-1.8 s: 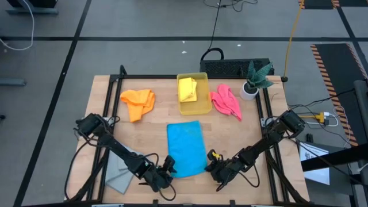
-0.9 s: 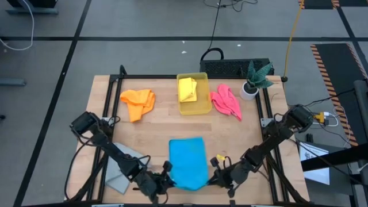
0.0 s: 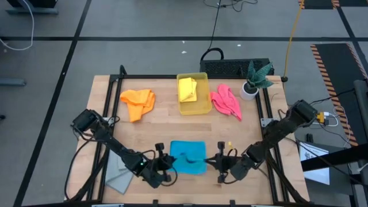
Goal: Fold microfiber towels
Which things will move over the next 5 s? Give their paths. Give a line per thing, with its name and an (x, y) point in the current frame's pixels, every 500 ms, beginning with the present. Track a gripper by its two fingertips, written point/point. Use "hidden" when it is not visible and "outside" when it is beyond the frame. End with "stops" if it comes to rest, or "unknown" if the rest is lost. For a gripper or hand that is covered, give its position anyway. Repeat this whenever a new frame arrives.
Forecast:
robot's left gripper: (177, 157)/(178, 157) (178, 160)/(178, 161) (177, 150)/(177, 150) (178, 152)/(178, 153) (177, 151)/(178, 151) (177, 151)/(178, 152) (177, 151)/(178, 152) (177, 152)/(177, 153) (177, 152)/(178, 153) (177, 153)/(178, 154) (176, 155)/(176, 157)
robot's right gripper: (204, 160)/(204, 160) (204, 160)/(204, 160) (206, 143)/(206, 143) (203, 151)/(203, 151) (203, 149)/(203, 146) (203, 149)/(204, 143) (203, 144)/(203, 141) (203, 151)/(203, 151) (199, 146)/(199, 141) (200, 142)/(200, 141) (203, 160)/(203, 160)

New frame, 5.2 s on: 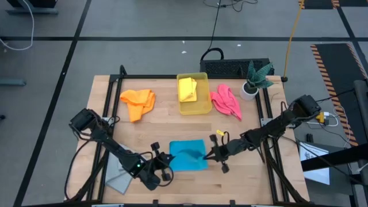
robot's left gripper: (176, 154)/(176, 155) (175, 146)/(176, 147) (175, 144)/(176, 145) (170, 138)/(174, 144) (173, 135)/(176, 139) (168, 135)/(170, 138) (168, 135)/(170, 138) (186, 144)/(187, 147) (196, 136)/(197, 139) (195, 134)/(196, 137) (189, 146)/(190, 149)
robot's right gripper: (203, 158)/(203, 158) (200, 144)/(200, 144) (199, 142)/(199, 142) (199, 142)/(199, 142) (199, 142)/(199, 142) (198, 140)/(198, 140) (202, 145)/(203, 141) (201, 164)/(201, 163) (201, 163)/(201, 163) (207, 169)/(207, 169) (203, 156)/(203, 156)

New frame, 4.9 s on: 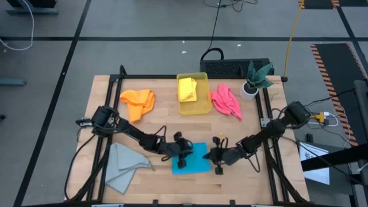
blue microfiber towel: (191, 158) (190, 155) (190, 155) (191, 154) (192, 153) (194, 151) (194, 151) (193, 148) (195, 154) (196, 149) (197, 149)
robot's left gripper: (193, 148)/(194, 151) (183, 142)/(185, 145) (184, 150)/(185, 154) (176, 145)/(177, 148) (180, 149)/(181, 152) (177, 146)/(178, 149) (183, 154)/(184, 158) (180, 151)/(181, 155) (183, 150)/(184, 153) (183, 132)/(184, 135) (187, 140)/(188, 144)
robot's right gripper: (203, 158)/(203, 158) (206, 155)/(206, 155) (199, 146)/(199, 146) (202, 146)/(202, 146) (200, 143)/(200, 143) (208, 143)/(208, 143) (200, 149)/(200, 149) (206, 147)/(206, 147) (203, 151)/(203, 151) (207, 154)/(207, 154) (200, 143)/(200, 143)

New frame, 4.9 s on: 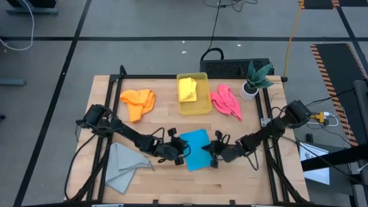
blue microfiber towel: (197, 150) (196, 147) (195, 147) (195, 146) (194, 146) (194, 145) (194, 147) (193, 158) (196, 166) stops
robot's left gripper: (188, 141)/(189, 145) (180, 131)/(181, 134) (180, 138)/(181, 142) (185, 171)/(183, 174) (189, 167)/(187, 172) (188, 157)/(186, 166) (186, 162)/(186, 164) (184, 174)/(184, 176) (182, 178)/(181, 180) (187, 160)/(187, 167) (187, 152)/(187, 154)
robot's right gripper: (201, 148)/(201, 148) (201, 133)/(201, 133) (203, 151)/(203, 151) (206, 168)/(204, 163) (207, 163)/(206, 159) (206, 158)/(206, 158) (206, 161)/(206, 160) (205, 170)/(205, 170) (207, 180)/(207, 180) (207, 178)/(207, 178) (204, 176)/(204, 176)

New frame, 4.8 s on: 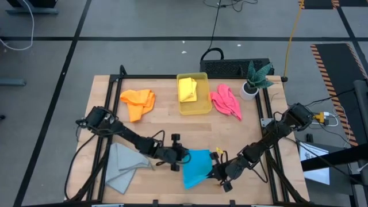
robot's left gripper: (188, 151)/(188, 154) (186, 155)/(186, 155) (187, 157)/(187, 157) (188, 160)/(188, 160) (187, 172)/(187, 174) (190, 165)/(188, 178) (191, 168)/(190, 175) (190, 170)/(190, 171) (186, 156)/(186, 156) (185, 151)/(185, 152) (184, 148)/(186, 153)
robot's right gripper: (206, 178)/(206, 177) (202, 162)/(202, 162) (204, 155)/(204, 155) (204, 160)/(204, 160) (205, 160)/(205, 160) (205, 160)/(205, 160) (205, 160)/(205, 160) (210, 172)/(210, 172) (204, 163)/(204, 163) (204, 157)/(204, 157) (206, 157)/(206, 157)

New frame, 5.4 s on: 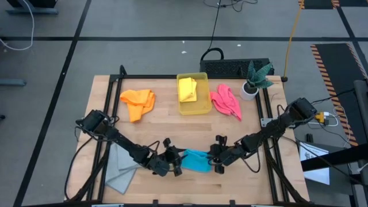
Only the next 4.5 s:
blue microfiber towel: (195, 161) (196, 160) (195, 158) (194, 156) (193, 155) (194, 155) (194, 153) (194, 153) stops
robot's left gripper: (186, 150)/(188, 154) (188, 146)/(190, 150) (181, 144)/(184, 148) (186, 148)/(188, 152) (181, 144)/(183, 148) (185, 154)/(186, 159) (189, 158)/(190, 163) (183, 144)/(184, 149) (184, 149)/(185, 154) (181, 147)/(182, 151)
robot's right gripper: (206, 158)/(207, 155) (202, 164)/(201, 160) (202, 156)/(202, 156) (199, 157)/(199, 157) (200, 153)/(200, 153) (200, 160)/(200, 160) (202, 160)/(202, 160) (202, 154)/(202, 154) (201, 155)/(201, 155) (196, 173)/(194, 168)

